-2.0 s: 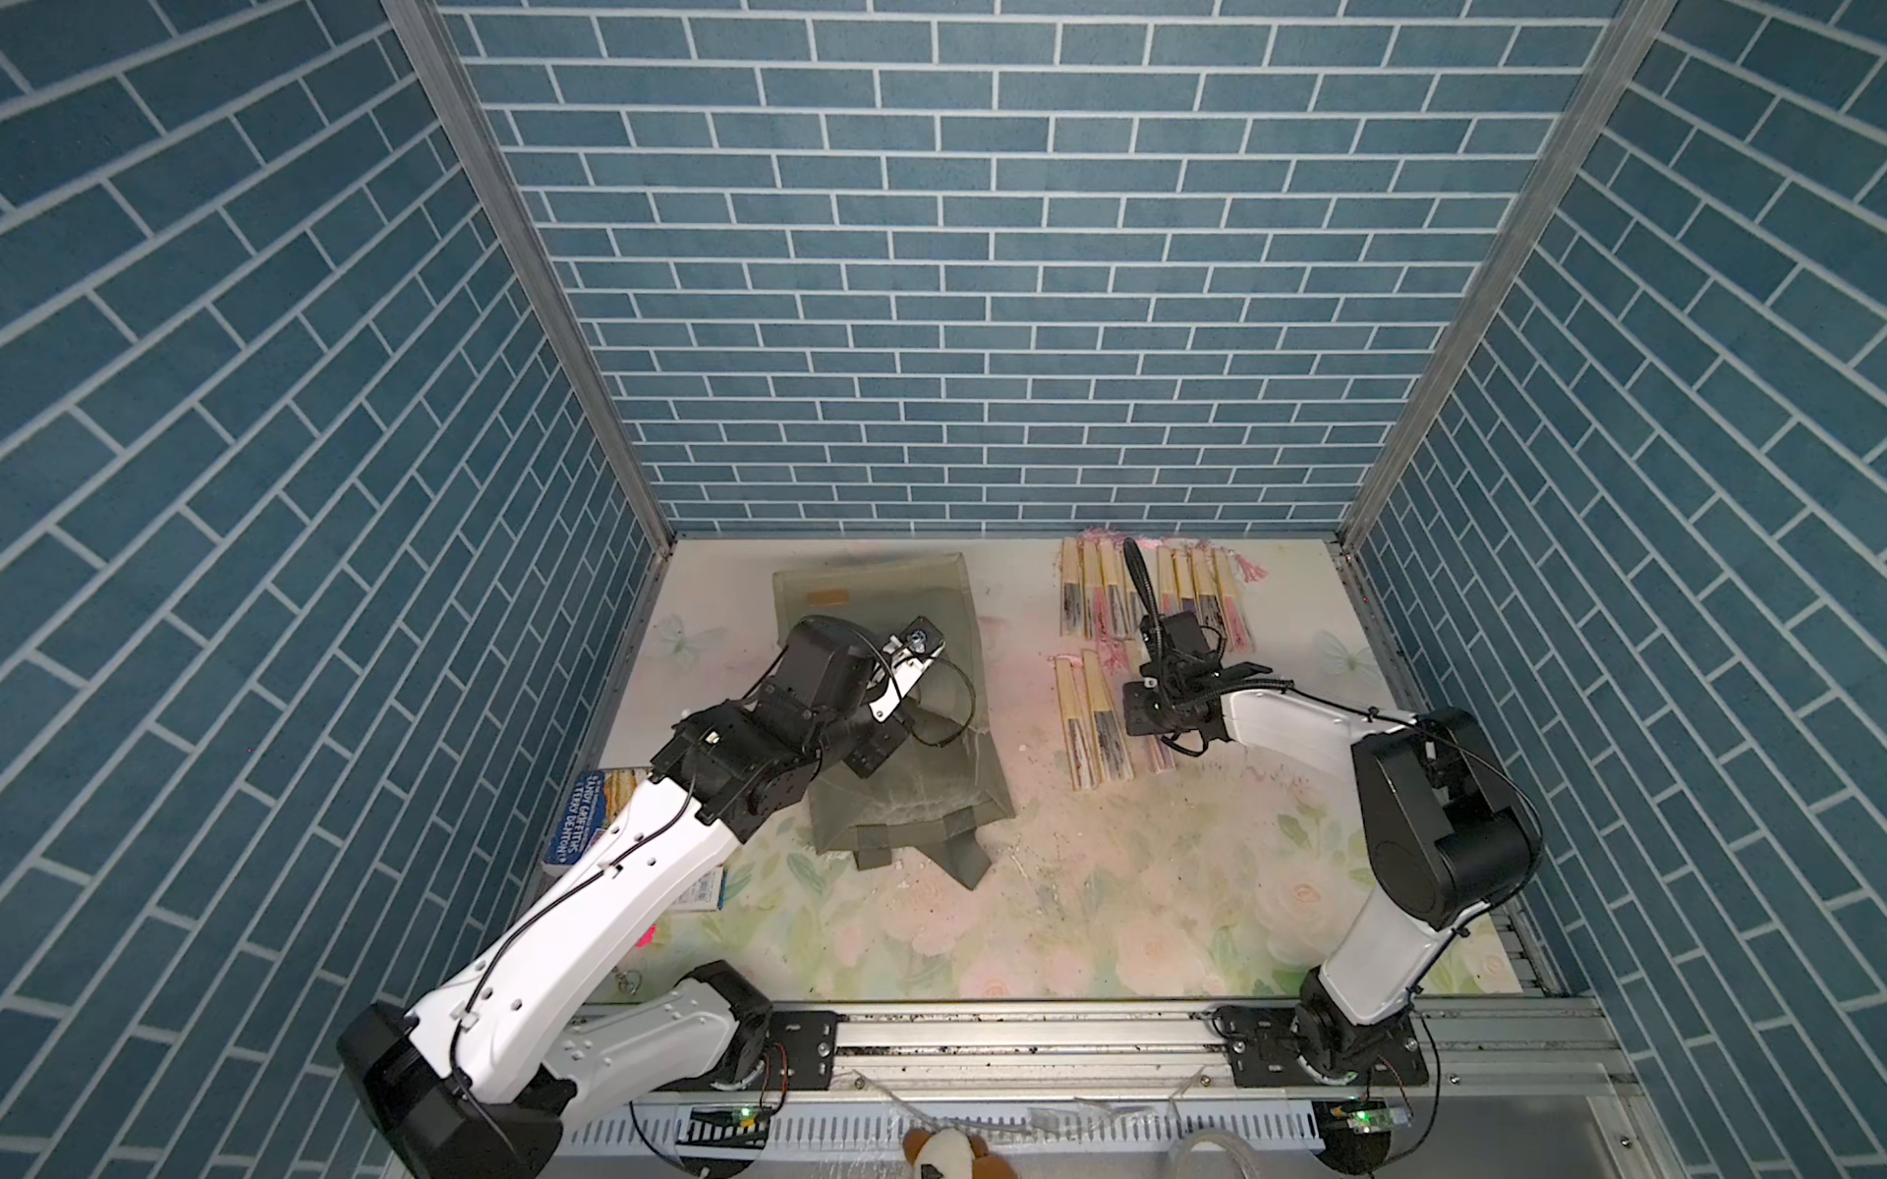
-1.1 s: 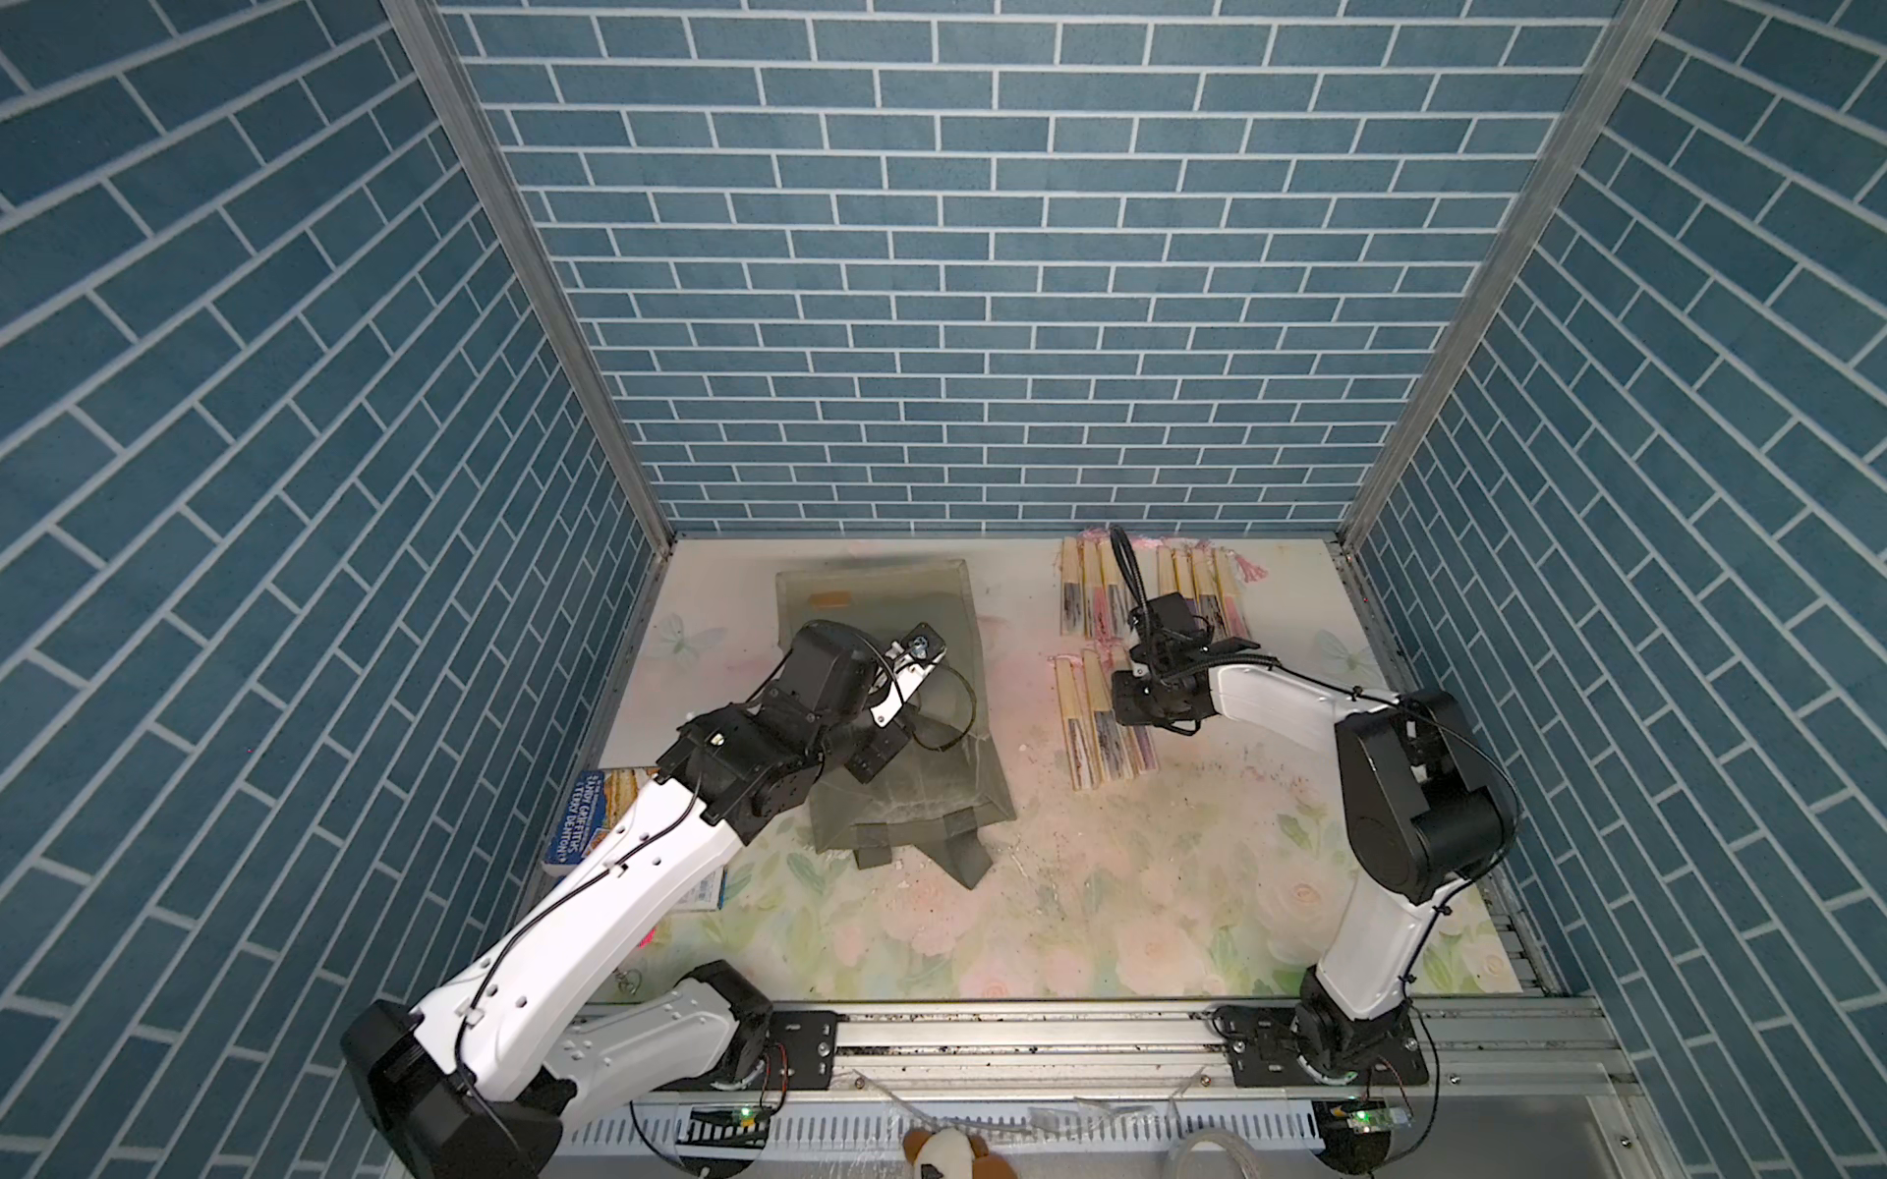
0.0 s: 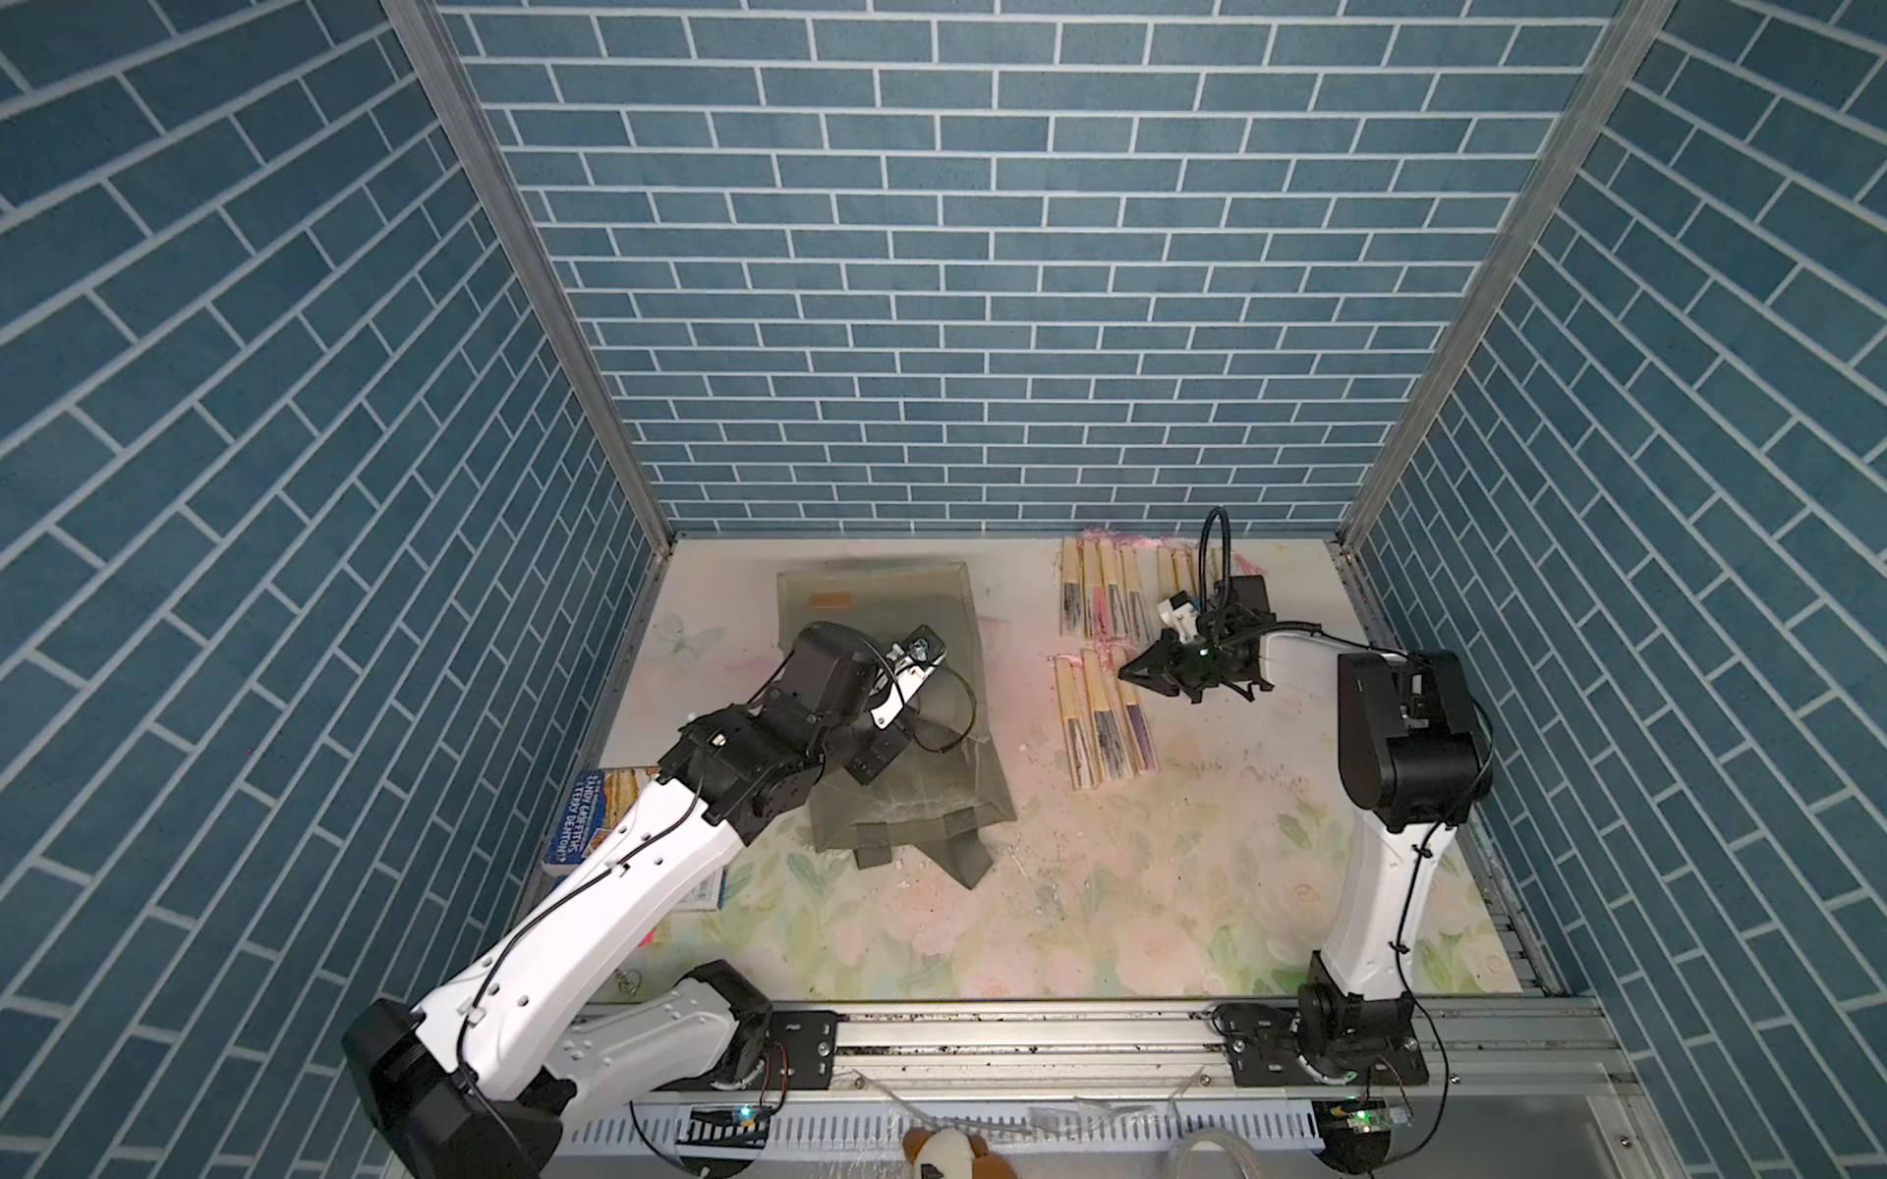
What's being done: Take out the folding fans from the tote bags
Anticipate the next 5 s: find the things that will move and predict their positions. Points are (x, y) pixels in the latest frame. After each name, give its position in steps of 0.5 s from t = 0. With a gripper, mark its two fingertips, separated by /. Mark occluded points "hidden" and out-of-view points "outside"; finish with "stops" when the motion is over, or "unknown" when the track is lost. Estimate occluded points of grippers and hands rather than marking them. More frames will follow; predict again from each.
robot's left gripper: (887, 702)/(888, 703) (888, 704)/(889, 705) (888, 704)/(888, 705) (888, 704)/(889, 705) (888, 705)/(889, 706) (888, 705)/(889, 706) (888, 704)/(889, 704) (892, 698)/(893, 699) (894, 694)/(895, 695) (906, 686)/(907, 687) (970, 689)/(971, 690)
robot's right gripper: (1119, 674)/(1119, 675) (1116, 691)/(1116, 691) (1118, 679)/(1119, 679) (1178, 686)/(1181, 688) (1157, 708)/(1157, 708) (1132, 707)/(1133, 708) (1080, 704)/(1090, 698) (947, 834)/(950, 815) (907, 786)/(913, 769) (891, 748)/(909, 738) (874, 674)/(900, 684)

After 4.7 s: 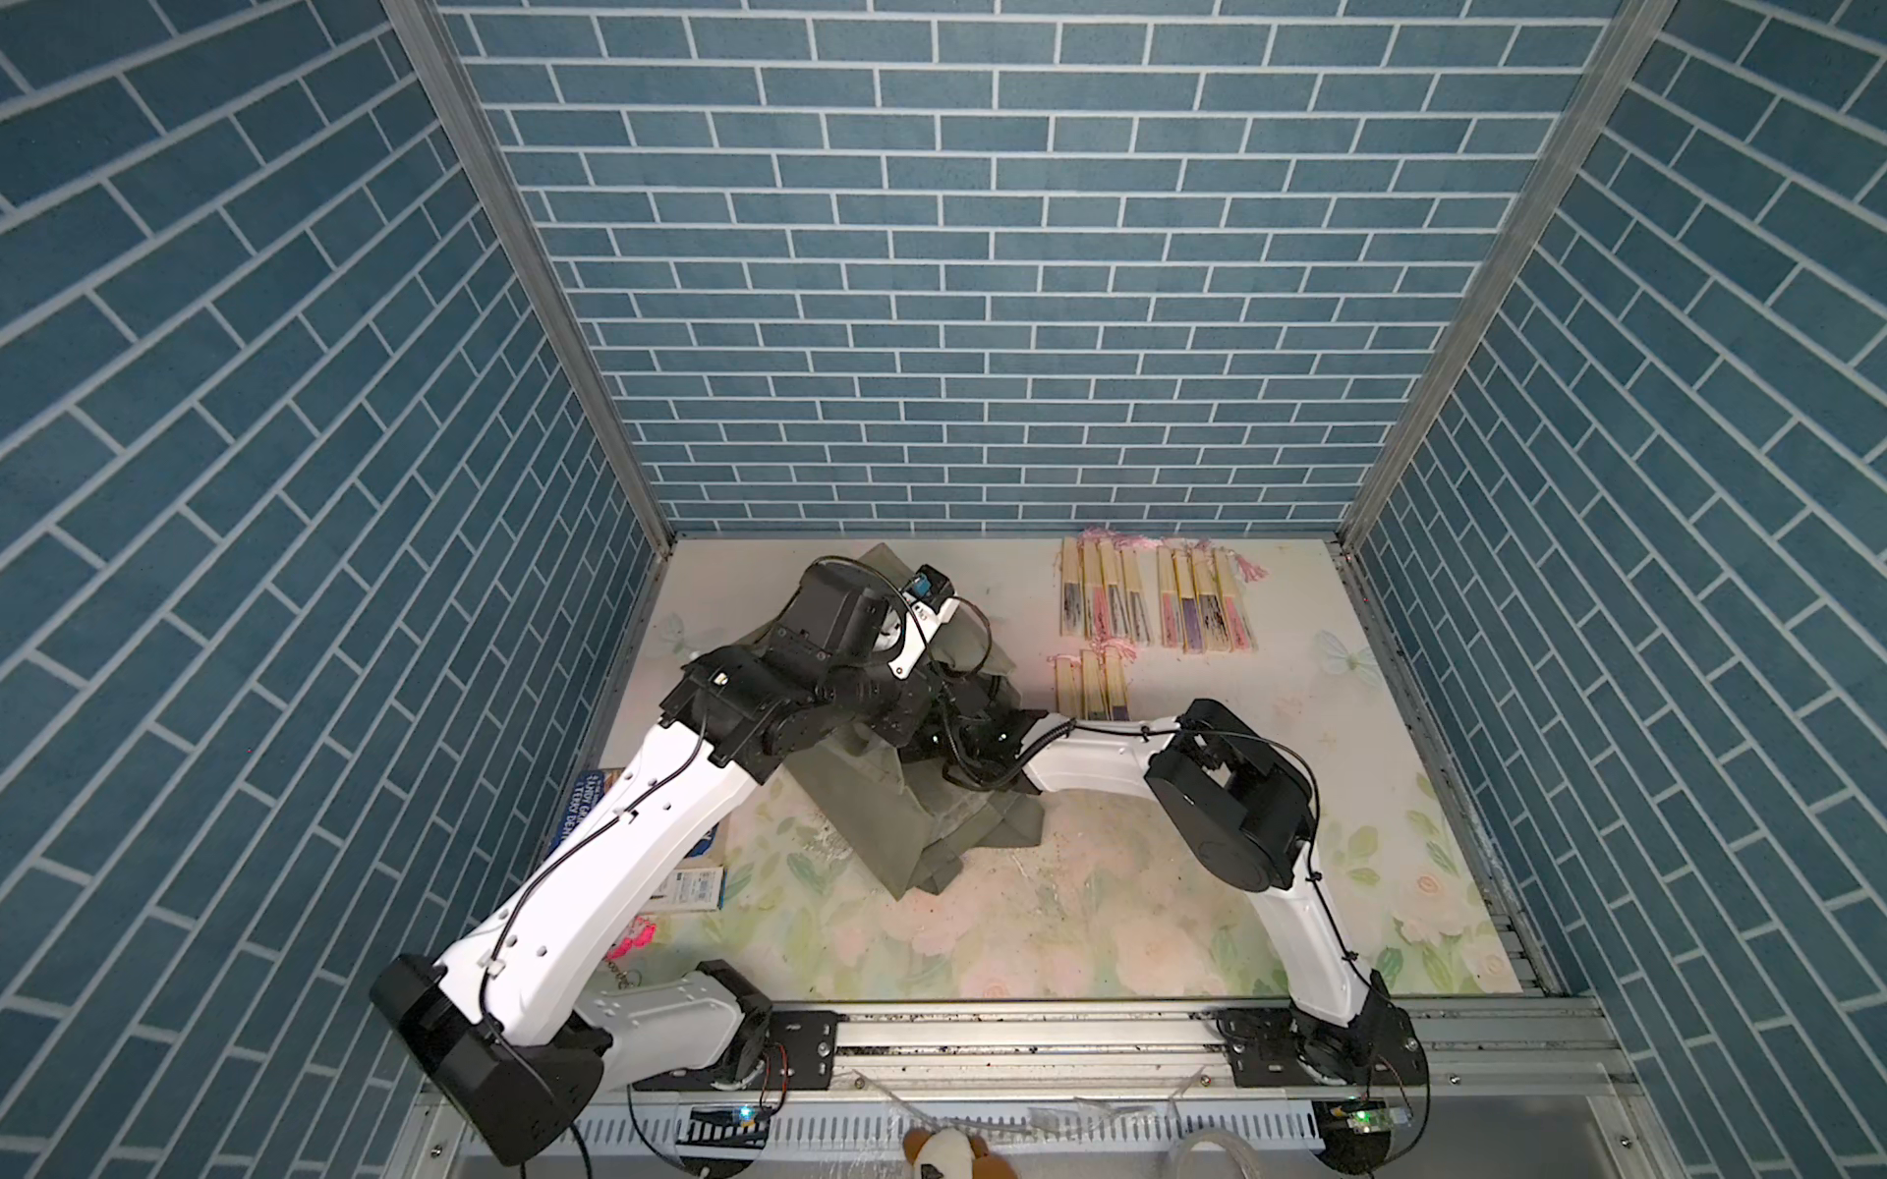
olive green tote bag: (882, 719) (902, 703) (929, 701) (959, 717) (966, 716) (943, 725) (890, 719) (874, 704) stops
pink folding fan: hidden hidden hidden hidden hidden (935, 728) (972, 728) (1081, 699) (1169, 679) (1174, 693) (1160, 710)
robot's left gripper: (927, 681)/(928, 681) (974, 697)/(975, 698) (941, 691)/(942, 692) (913, 696)/(914, 697) (920, 680)/(921, 681) (905, 649)/(906, 649) (868, 650)/(869, 650) (886, 684)/(887, 685) (888, 709)/(888, 709) stops
robot's right gripper: (882, 723)/(908, 720) (855, 658)/(878, 671) (882, 690)/(885, 693) (938, 735)/(941, 737) (922, 729)/(927, 729) (909, 752)/(913, 749) (957, 739)/(961, 735) (1074, 695)/(1078, 692) (1171, 692)/(1176, 693) (1162, 701)/(1166, 703) (1154, 710)/(1157, 712)

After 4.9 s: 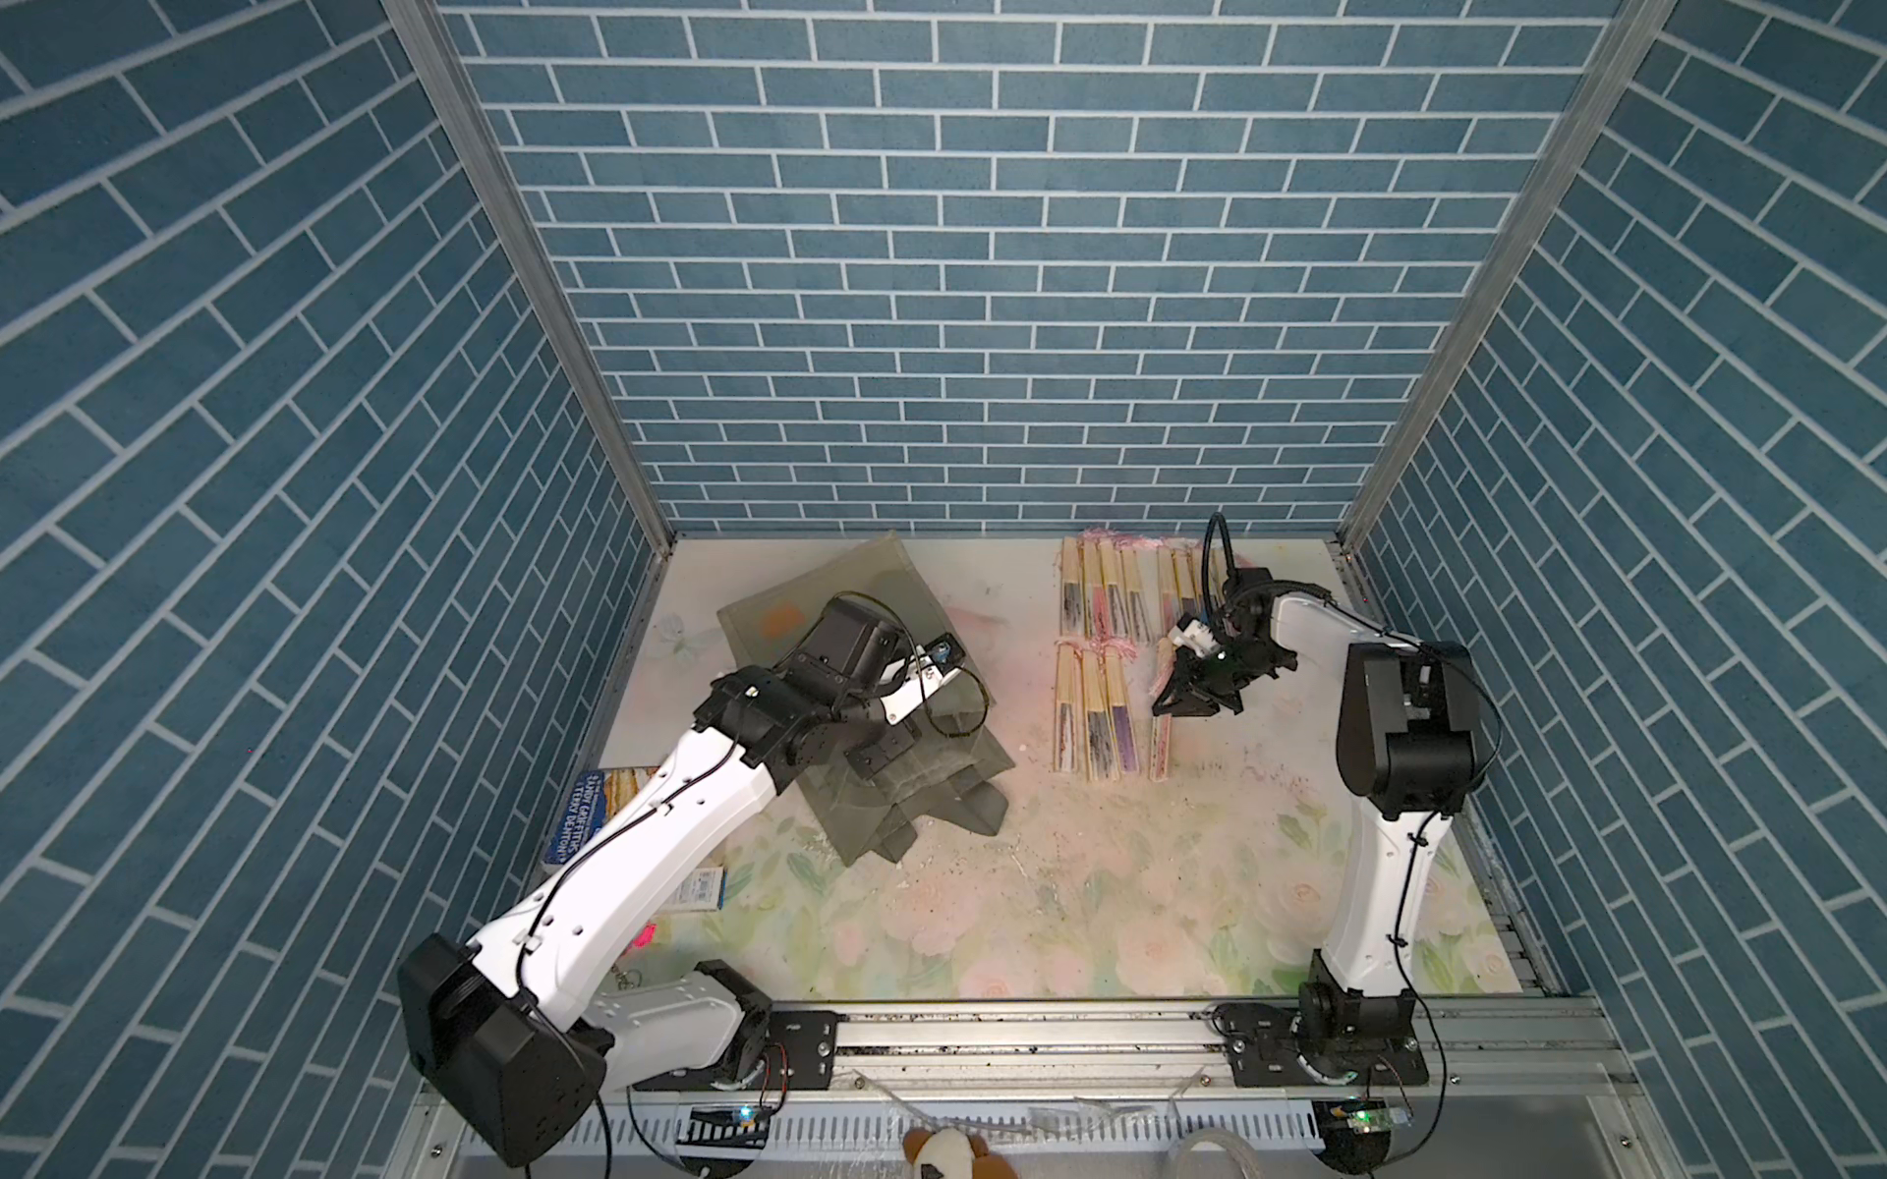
olive green tote bag: (870, 696) (870, 696) (870, 696) (870, 696) (870, 696) (881, 702) (890, 709) (889, 710) (883, 709) (876, 689) (890, 663)
robot's left gripper: (894, 715)/(895, 716) (894, 716)/(895, 717) (894, 716)/(895, 717) (894, 717)/(895, 718) (890, 711)/(890, 712) (889, 636)/(890, 636) (885, 635)/(886, 636) (887, 638)/(888, 639) (887, 645)/(888, 645) (871, 642)/(872, 642) (834, 634)/(834, 634)
robot's right gripper: (1155, 712)/(1159, 714) (1144, 711)/(1147, 713) (1137, 709)/(1154, 715) (1144, 705)/(1164, 711) (1155, 702)/(1180, 708) (1074, 720)/(1099, 730) (988, 788)/(1014, 800) (953, 803)/(979, 819) (935, 776)/(945, 786) (944, 758)/(945, 758) (994, 615)/(994, 616)

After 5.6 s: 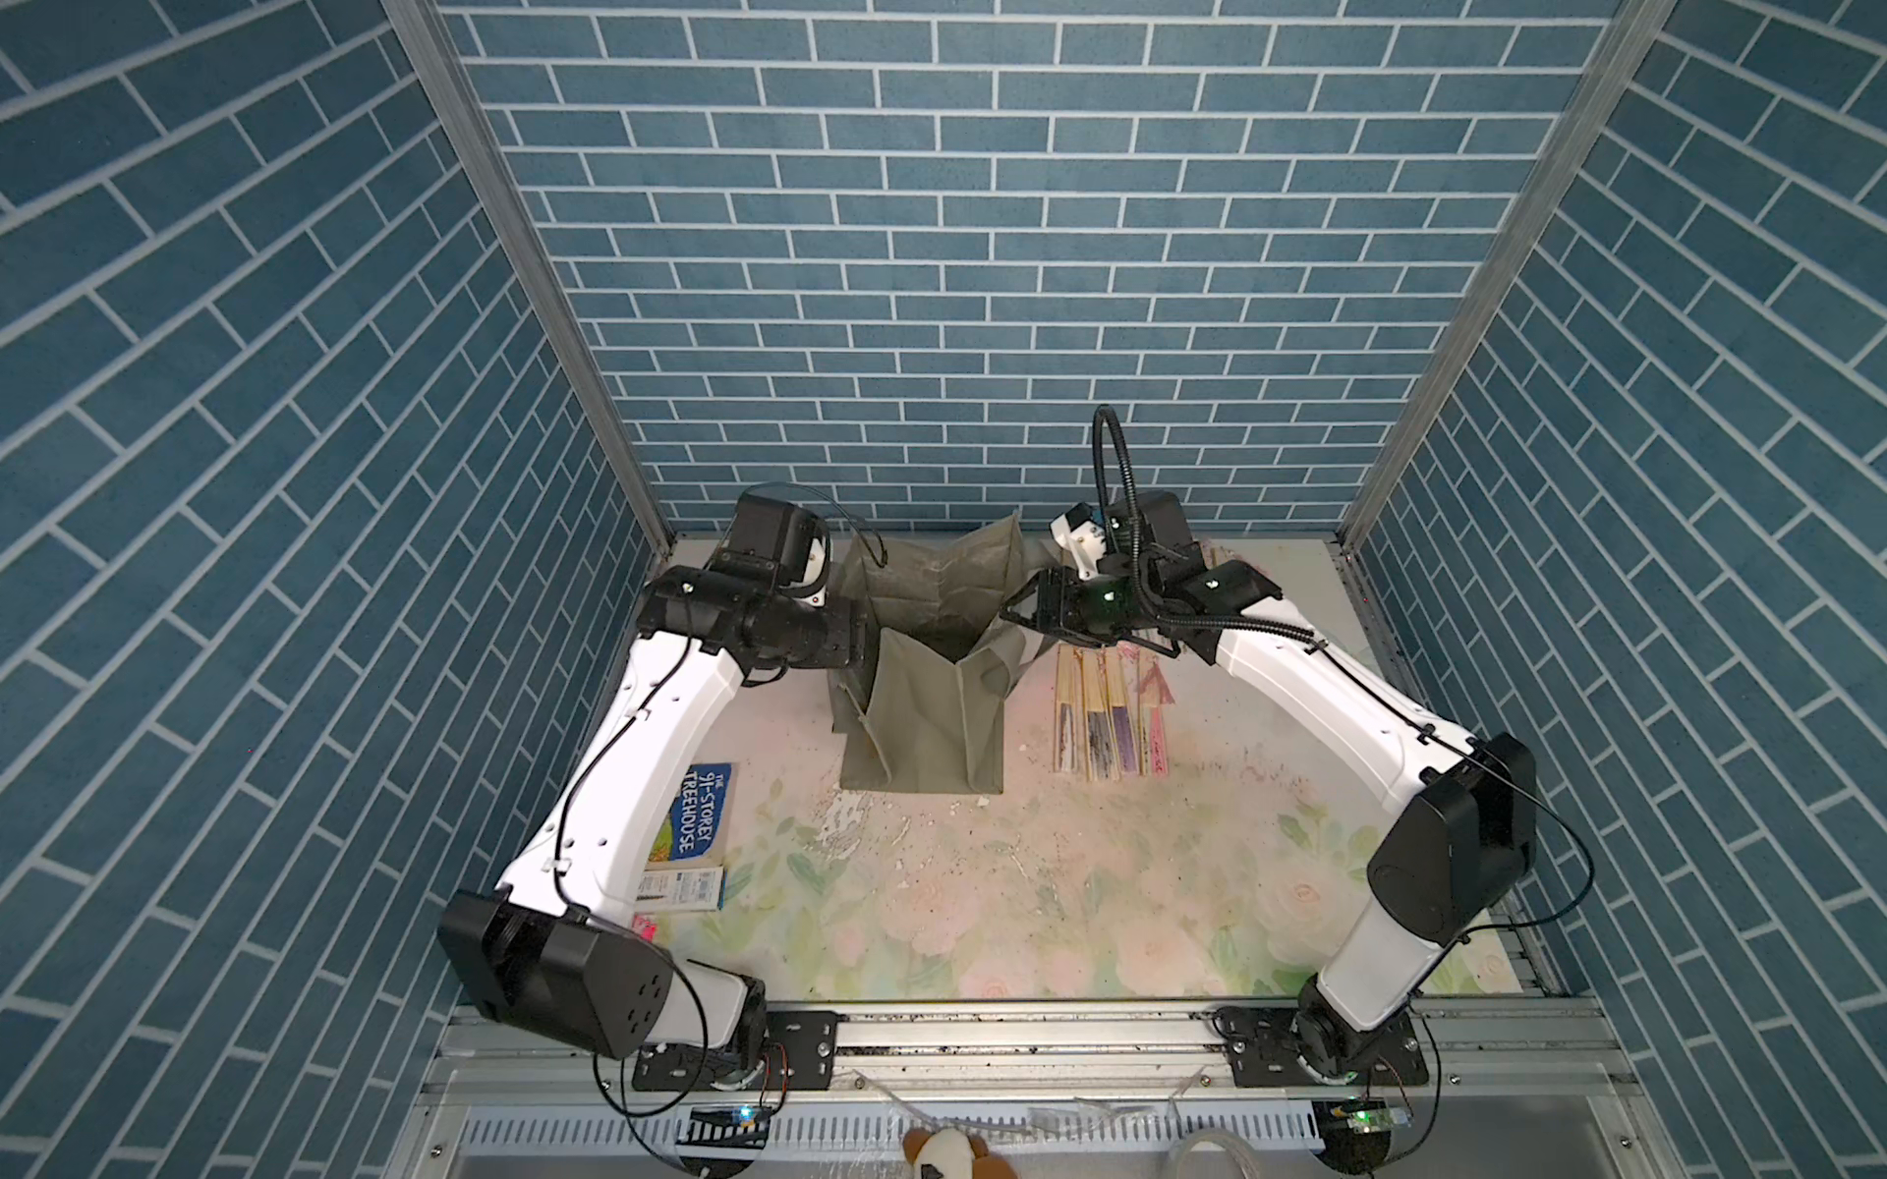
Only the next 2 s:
robot's left gripper: (805, 642)/(864, 640) (626, 673)/(721, 644) (712, 752)/(789, 748) (731, 696)/(804, 695) (731, 685)/(803, 685)
robot's right gripper: (1002, 612)/(1031, 622) (1162, 605)/(1236, 593) (1284, 739)/(1364, 754) (1281, 714)/(1345, 729) (1264, 693)/(1335, 707)

